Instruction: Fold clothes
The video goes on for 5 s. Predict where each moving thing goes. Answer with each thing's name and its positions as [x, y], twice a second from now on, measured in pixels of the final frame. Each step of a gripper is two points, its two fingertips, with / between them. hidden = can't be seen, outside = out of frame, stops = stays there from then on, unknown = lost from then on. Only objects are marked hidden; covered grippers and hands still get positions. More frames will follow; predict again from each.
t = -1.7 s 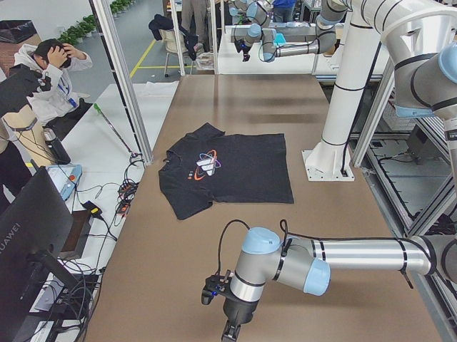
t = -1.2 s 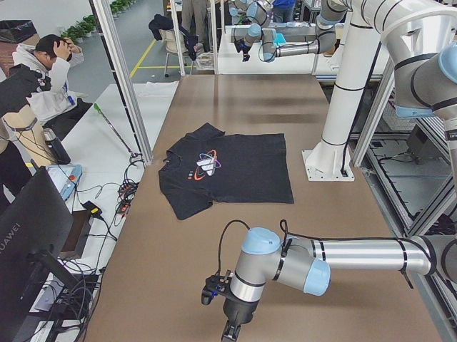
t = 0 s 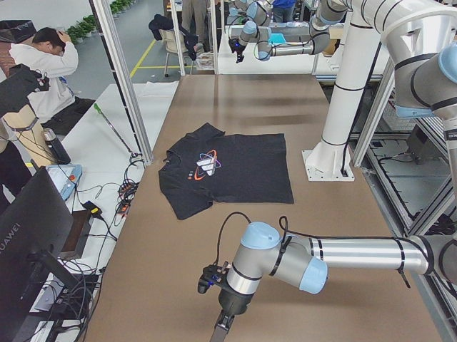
left gripper: [212, 341]/[218, 341] [195, 317]/[200, 319] [178, 292]/[183, 295] [167, 268]/[172, 272] [168, 244]/[173, 248] [168, 221]/[174, 224] [170, 220]/[176, 223] [173, 221]/[178, 223] [174, 220]/[179, 223] [176, 219]/[179, 221] [179, 212]/[182, 213]
right gripper: [236, 63]/[240, 62] [232, 66]/[236, 66] [228, 70]/[232, 70] [224, 78]/[228, 77] [220, 93]/[223, 93] [216, 109]/[219, 109] [216, 111]/[219, 111] stops

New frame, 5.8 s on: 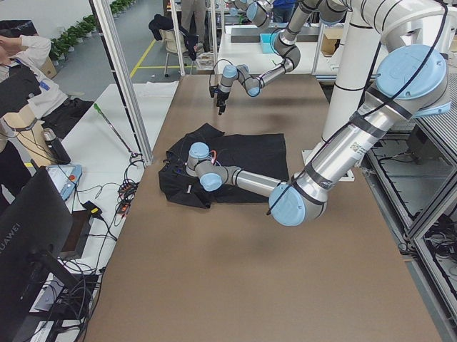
left gripper: [187, 194]/[189, 194] [198, 177]/[200, 178] [201, 174]/[203, 175] [199, 176]/[202, 177] [195, 179]/[199, 181] [194, 179]/[199, 181] [194, 179]/[200, 181] [194, 180]/[200, 182] [195, 181]/[200, 183] stops
right gripper: [218, 115]/[221, 115] [218, 115]/[221, 115] [218, 115]/[221, 115] [218, 116]/[221, 116] [217, 117]/[220, 117] [213, 120]/[215, 120] [207, 123]/[210, 123] [203, 126]/[206, 126] [201, 128]/[203, 128] [198, 130]/[199, 131] [198, 135]/[199, 136]

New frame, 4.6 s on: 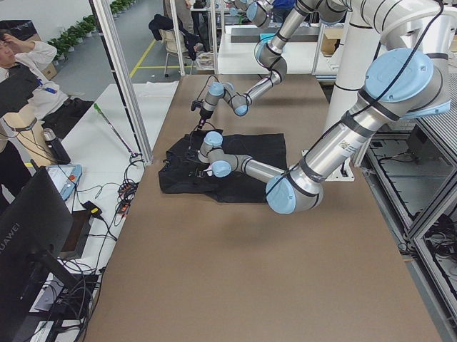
left gripper: [195, 183]/[201, 185] [195, 184]/[201, 186] [195, 183]/[201, 185] [195, 181]/[201, 183] [198, 180]/[204, 182] [210, 178]/[215, 181] [242, 186]/[247, 188] [276, 197]/[281, 199] [292, 202]/[297, 204] [294, 204]/[299, 206] [295, 205]/[300, 207]
right gripper: [197, 130]/[199, 131] [198, 136]/[199, 137] [198, 139]/[200, 139] [198, 140]/[200, 140] [204, 139]/[207, 140] [222, 136]/[225, 137] [244, 135]/[247, 135] [263, 134]/[266, 134] [273, 134]/[276, 134] stops

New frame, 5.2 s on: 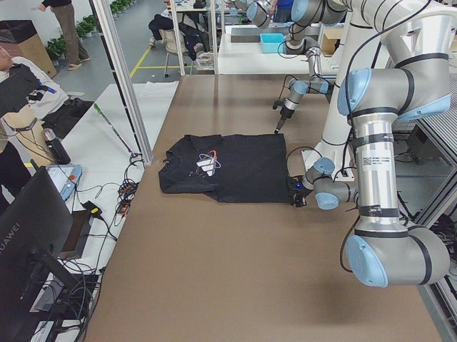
black printed t-shirt: [226, 167] [226, 167] [226, 167] [226, 167] [226, 167] [226, 166] [225, 165] [224, 162] [223, 159] [259, 157] [266, 163]
left gripper: [296, 206]/[301, 207] [297, 204]/[301, 206] [299, 203]/[302, 204] [299, 202]/[302, 203] [299, 202]/[302, 203] [299, 200]/[301, 201] [295, 186]/[298, 187] [290, 172]/[293, 173] [283, 157]/[285, 158] [321, 148]/[323, 148] [315, 151]/[317, 151]
right gripper: [274, 134]/[277, 134] [277, 134]/[280, 134] [280, 135]/[282, 135] [281, 135]/[284, 135] [283, 135]/[285, 136] [283, 134]/[285, 135] [279, 126]/[281, 127] [275, 118]/[277, 118] [272, 107]/[274, 108] [306, 98]/[307, 99] [303, 100]/[304, 101]

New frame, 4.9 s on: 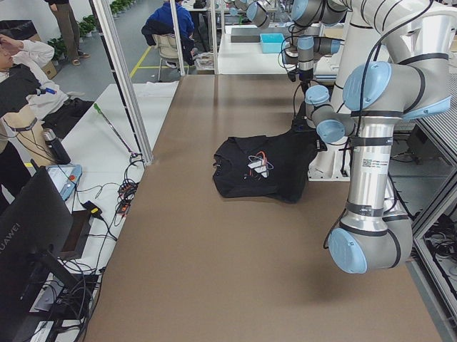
black printed t-shirt: [267, 162] [259, 164] [251, 165] [246, 167] [243, 168] [240, 170] stops
left gripper: [318, 150]/[321, 150] [286, 157]/[288, 158] [253, 165]/[255, 166] [232, 173]/[235, 174] [220, 181]/[224, 182] [208, 189]/[213, 191] [225, 192]/[230, 194] [246, 197]/[251, 200] [258, 207]/[263, 210] [261, 208]/[264, 210] [258, 207]/[260, 209]
right gripper: [306, 100]/[307, 100] [281, 105]/[282, 106] [256, 111]/[258, 112] [242, 116]/[244, 117] [234, 122]/[236, 123] [226, 127]/[229, 128] stops

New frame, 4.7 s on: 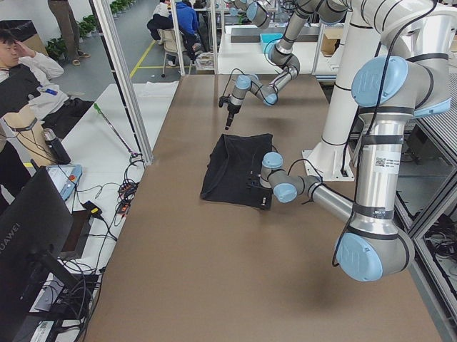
black printed t-shirt: [239, 171] [237, 172] [235, 172] [229, 172] [221, 171] [213, 170] stops
left gripper: [262, 207]/[264, 209] [256, 207]/[258, 208] [250, 207]/[252, 208] [226, 203]/[228, 204] [197, 199]/[199, 200] [168, 194]/[170, 195] [159, 197]/[164, 201] [161, 203]/[165, 207] [161, 206]/[167, 210] stops
right gripper: [225, 130]/[228, 130] [226, 130]/[229, 131] [227, 131]/[230, 132] [227, 131]/[230, 132] [227, 131]/[230, 132] [227, 131]/[230, 132] [224, 132]/[228, 133] [218, 142]/[221, 143] [216, 146]/[219, 147] [219, 146]/[221, 146] [221, 145]/[223, 146]

